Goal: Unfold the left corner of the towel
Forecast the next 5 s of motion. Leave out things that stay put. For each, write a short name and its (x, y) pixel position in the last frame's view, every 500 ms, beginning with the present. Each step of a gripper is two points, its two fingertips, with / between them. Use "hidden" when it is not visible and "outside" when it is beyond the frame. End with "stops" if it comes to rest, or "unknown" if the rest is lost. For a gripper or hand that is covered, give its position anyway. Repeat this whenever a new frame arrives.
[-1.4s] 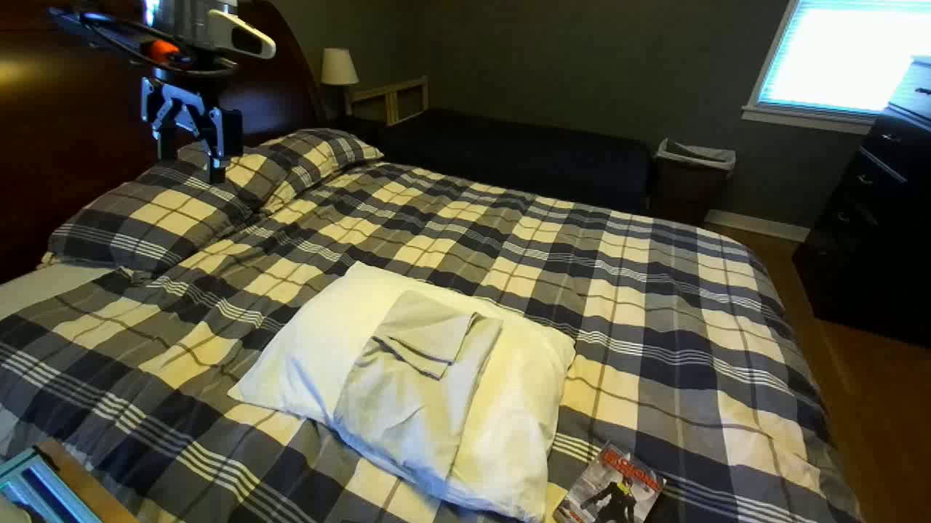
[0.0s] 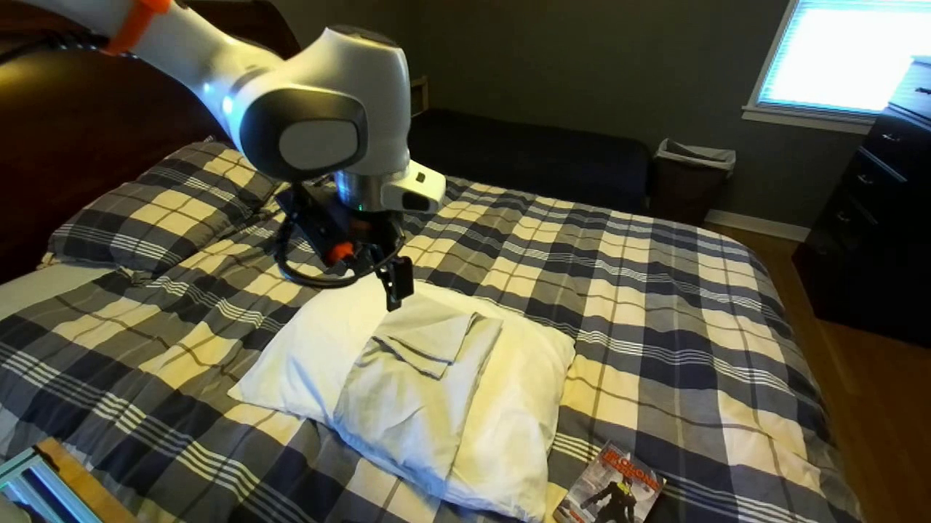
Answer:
gripper: (393, 306)/(364, 274) (415, 335)/(387, 302) (428, 342)/(399, 308) (442, 353)/(415, 319) (455, 374)/(430, 338) (456, 371)/(434, 336) (448, 359)/(433, 334) (441, 343)/(438, 337) (428, 323)/(427, 321) (424, 302)/(423, 300) (419, 293)/(418, 292)

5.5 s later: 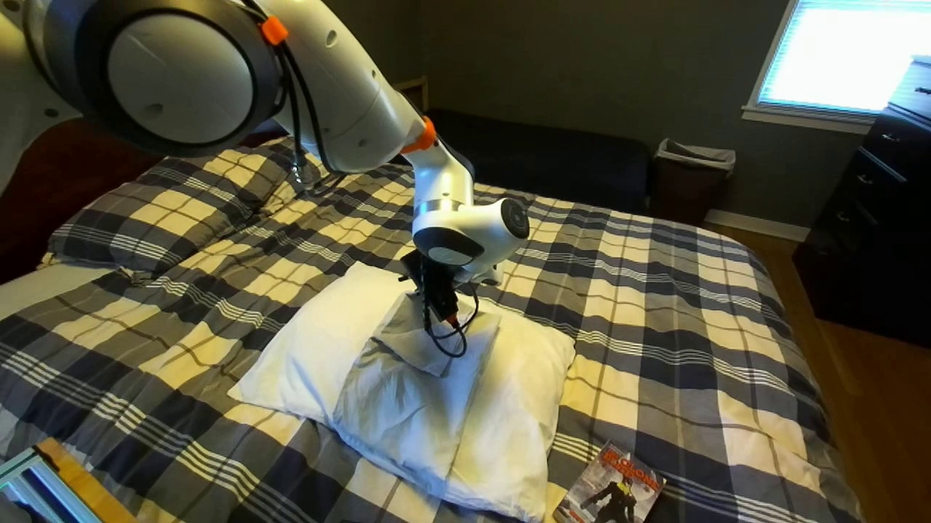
gripper: (420, 294)/(419, 293) (424, 298)/(414, 283) (432, 304)/(413, 272) (439, 330)/(422, 293) (434, 362)/(417, 322) (431, 375)/(414, 334) (435, 383)/(418, 343) (441, 384)/(425, 346) (436, 374)/(428, 357) (435, 355)/(434, 354) (434, 326)/(434, 324)

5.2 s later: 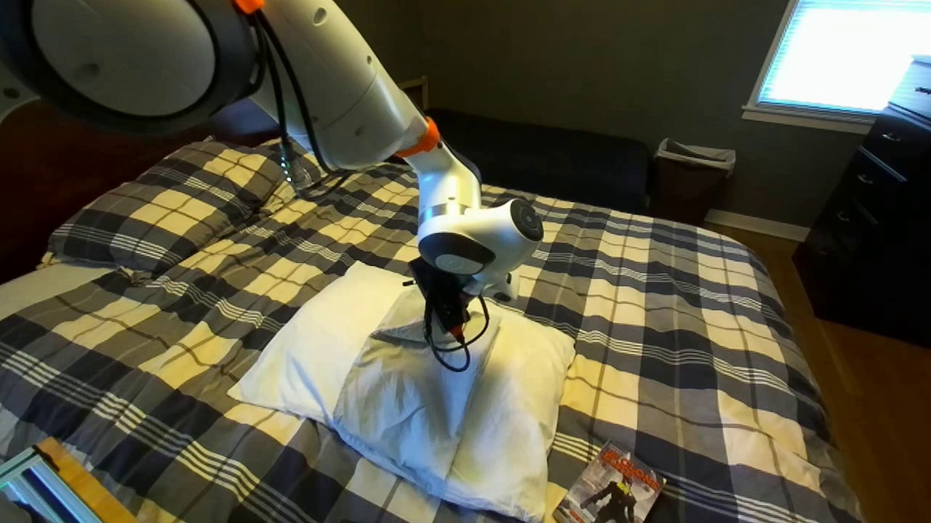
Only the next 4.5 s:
gripper: (433, 314)/(432, 313) (426, 295)/(426, 294) (421, 290)/(420, 289) (415, 288)/(414, 287) (412, 285)/(411, 284) (414, 288)/(403, 276) (433, 287)/(407, 260) (457, 284)/(421, 266) (457, 284)/(417, 272) (447, 267)/(404, 253)

